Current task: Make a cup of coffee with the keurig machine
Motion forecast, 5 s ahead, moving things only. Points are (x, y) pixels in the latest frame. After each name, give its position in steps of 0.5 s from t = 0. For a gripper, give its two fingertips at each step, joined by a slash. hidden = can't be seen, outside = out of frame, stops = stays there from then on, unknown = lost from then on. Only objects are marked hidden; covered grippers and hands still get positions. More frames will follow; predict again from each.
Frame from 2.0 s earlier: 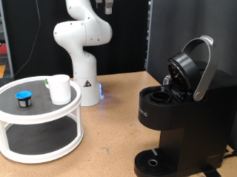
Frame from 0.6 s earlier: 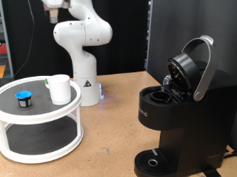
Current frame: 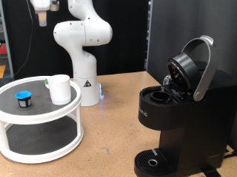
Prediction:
white two-finger robot gripper: (43, 25)/(39, 17) (22, 31)/(22, 23) (17, 35)/(18, 26) (14, 40)/(17, 31) (17, 61)/(20, 50) (18, 76)/(22, 65) (20, 86)/(24, 74) (22, 94)/(26, 82) (22, 99)/(27, 86) (22, 102)/(27, 89) (22, 103)/(26, 91)

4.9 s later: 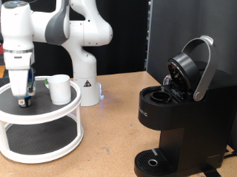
black coffee pod with blue top: (24, 99) (24, 98) (25, 92) (21, 73) (31, 70) (49, 57) (62, 55) (84, 54) (101, 55) (117, 56) (132, 58)
white two-finger robot gripper: (21, 103)/(26, 91) (22, 101)/(26, 93) (23, 95)/(26, 88) (20, 76)/(23, 70) (29, 73)/(32, 67) (46, 60)/(49, 55) (61, 59)/(63, 53) (84, 57)/(83, 52) (102, 58)/(99, 53) (121, 59)/(114, 54) (136, 60)/(128, 55)

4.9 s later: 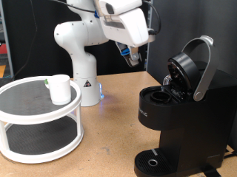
black coffee pod with blue top: (131, 57) (135, 62) (139, 68) (144, 73) (151, 80) (157, 86) (159, 88) (159, 91) (159, 97) (160, 99) (160, 99)
white two-finger robot gripper: (136, 59)/(127, 54) (140, 65)/(131, 59) (144, 70)/(135, 65) (149, 76)/(140, 70) (156, 83)/(147, 77) (163, 90)/(153, 83) (164, 93)/(154, 86) (164, 96)/(154, 88) (167, 99)/(151, 88) (166, 98)/(148, 85) (160, 88)/(143, 77)

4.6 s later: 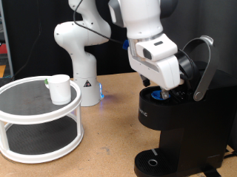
white two-finger robot gripper: (166, 97)/(147, 85) (159, 85)/(142, 75) (152, 73)/(138, 65) (147, 59)/(135, 52) (146, 41)/(133, 36) (151, 28)/(138, 25) (170, 32)/(154, 28) (190, 35)/(171, 32) (197, 33)/(184, 31) (204, 31)/(196, 30) (210, 29)/(206, 30)

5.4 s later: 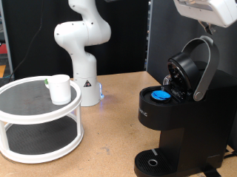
Keurig lid with silver handle: (192, 69) (192, 69) (192, 69) (190, 68) (183, 70) (175, 77) (172, 82) (171, 86) (170, 89) stops
white two-finger robot gripper: (213, 32)/(210, 33) (217, 33)/(214, 33) (215, 36)/(212, 36) (210, 37)/(207, 37) (194, 40)/(190, 40) (169, 52)/(165, 52) (155, 65)/(152, 65) (149, 77)/(146, 76) (142, 88)/(139, 87) (140, 90)/(137, 88) (139, 71)/(136, 69)

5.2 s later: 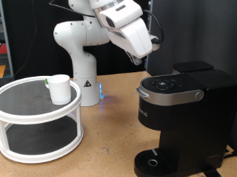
white two-finger robot gripper: (139, 63)/(136, 62) (135, 67)/(134, 64) (127, 62)/(129, 59) (121, 63)/(124, 60) (101, 56)/(104, 52) (86, 51)/(88, 47) (72, 47)/(75, 43) (66, 47)/(68, 43) (51, 45)/(54, 42) (41, 40)/(45, 37) (39, 35)/(43, 31)

